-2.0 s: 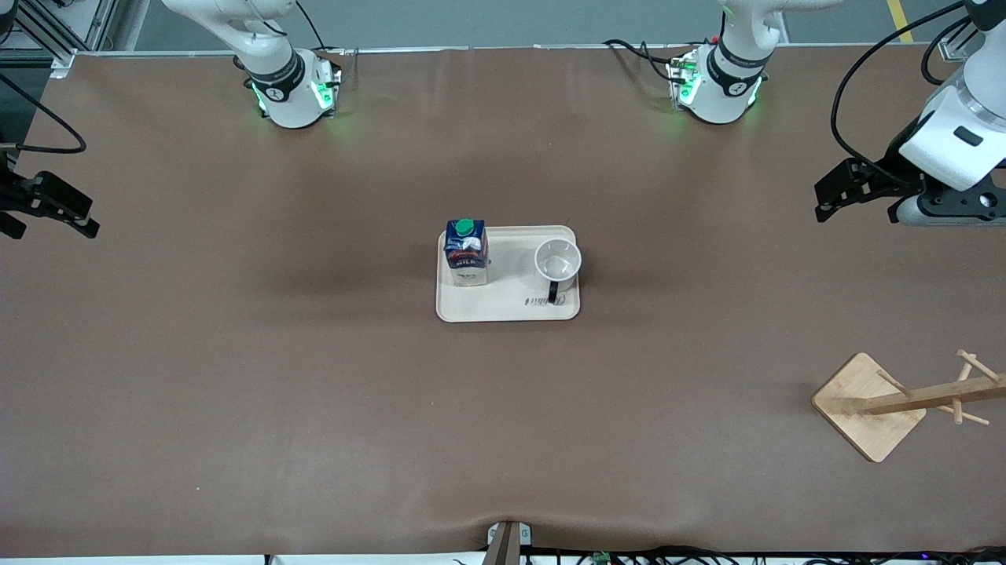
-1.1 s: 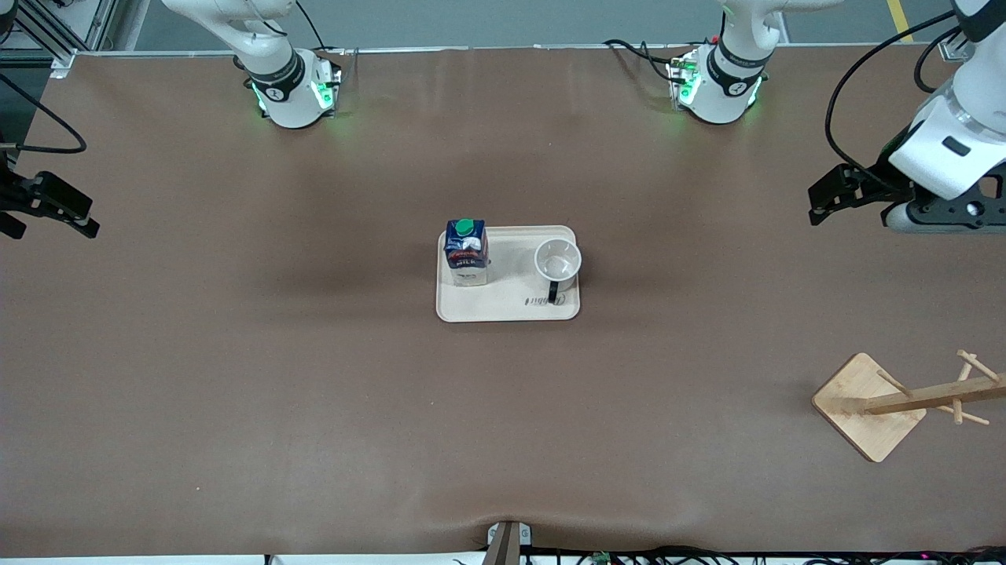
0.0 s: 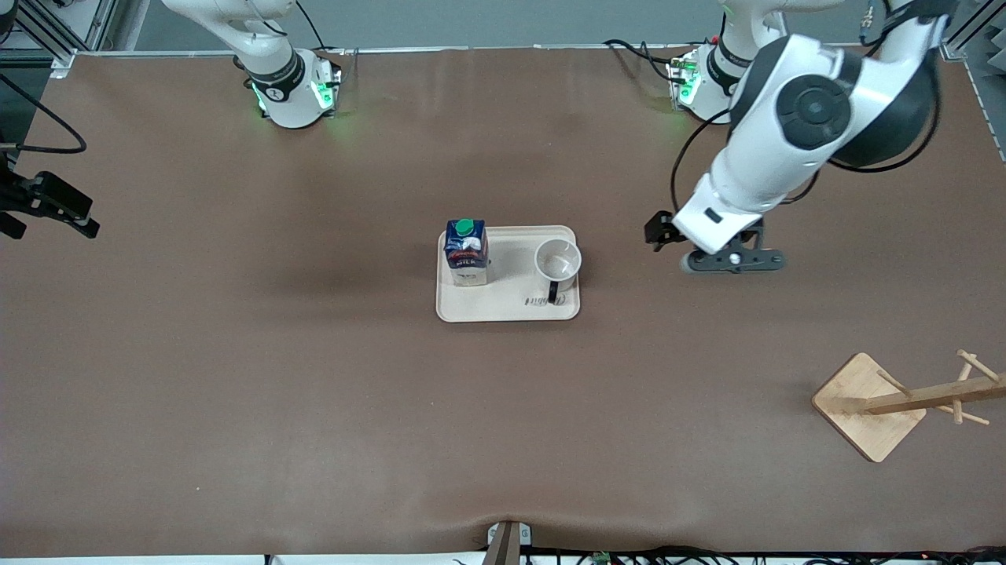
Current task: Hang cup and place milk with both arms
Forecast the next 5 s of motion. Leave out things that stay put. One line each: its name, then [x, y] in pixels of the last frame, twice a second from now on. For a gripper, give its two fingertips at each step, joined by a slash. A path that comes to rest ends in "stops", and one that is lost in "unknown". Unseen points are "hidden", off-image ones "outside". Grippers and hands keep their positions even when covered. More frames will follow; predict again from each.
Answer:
white smiley mug: [556, 264] [556, 264] [556, 264] [556, 264] [560, 271] [599, 279] [684, 281] [776, 285] [868, 288] [924, 295] [940, 305]
robot's left gripper: [656, 246]/[709, 246] [601, 253]/[648, 256] [564, 259]/[599, 262] [568, 263]/[587, 264] [574, 271]/[577, 271] [625, 271]/[629, 271] [717, 280]/[721, 279] [850, 279]/[855, 279] [923, 278]/[927, 278] [954, 290]/[959, 290] [975, 304]/[980, 304]
robot's right gripper: [26, 233]/[93, 232] [28, 245]/[96, 244] [39, 272]/[106, 271] [45, 274]/[111, 272] [45, 274]/[111, 272] [66, 282]/[129, 280] [132, 283]/[190, 277] [236, 270]/[285, 267] [359, 241]/[407, 252] [425, 243]/[469, 254] [442, 237]/[487, 246]

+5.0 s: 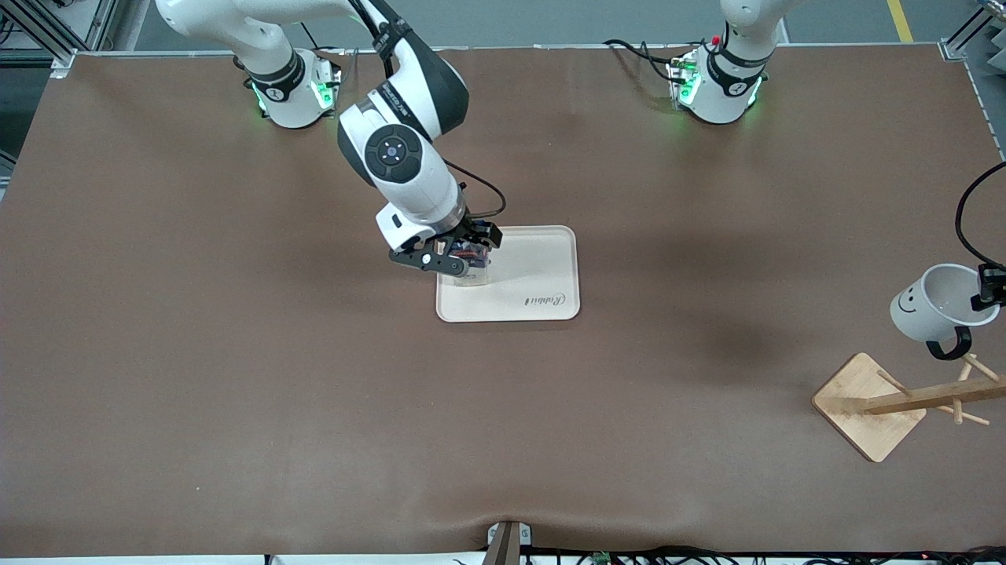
white smiley mug: [942, 306] [948, 313] [955, 321] [942, 367] [939, 385] [941, 365] [937, 378] [938, 369] [942, 361] [940, 366] [939, 370]
blue and white milk carton: [467, 251] [467, 251] [467, 251] [401, 254] [288, 275] [229, 283] [205, 287] stops
robot's left gripper: [976, 305]/[981, 305] [990, 315]/[995, 316] [995, 316]/[999, 317] [974, 314]/outside [958, 297]/outside [954, 285]/outside [939, 267]/[1000, 261] [909, 262]/[974, 259] [900, 247]/[968, 243] [882, 229]/[951, 226] [883, 223]/[951, 219]
robot's right gripper: [444, 237]/[488, 246] [443, 244]/[481, 250] [445, 245]/[472, 250] [380, 250]/[402, 257] [242, 275]/[264, 282] [177, 282]/[198, 289] [160, 286]/[180, 293] [165, 278]/[184, 285] [149, 274]/[190, 288] [103, 274]/[152, 285] [56, 270]/[115, 279]

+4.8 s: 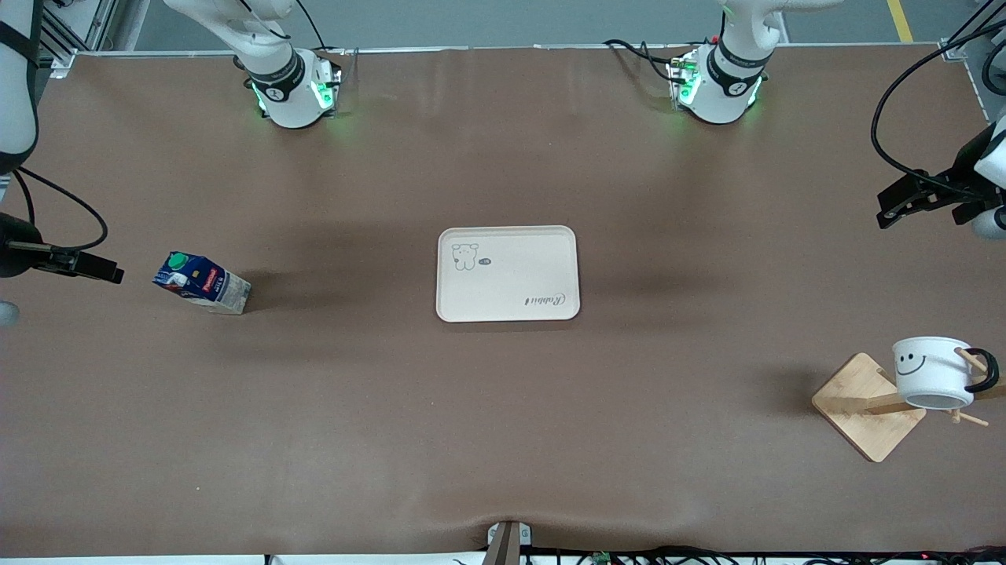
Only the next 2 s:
robot's left gripper: [883, 223]/[952, 219] [879, 220]/[948, 217] [864, 190]/[931, 190] [842, 186]/[910, 188] [844, 185]/[912, 187]
robot's right gripper: [61, 267]/[118, 277] [42, 267]/[105, 273] [40, 247]/[105, 249] [25, 210]/[94, 211] [24, 203]/[94, 203]

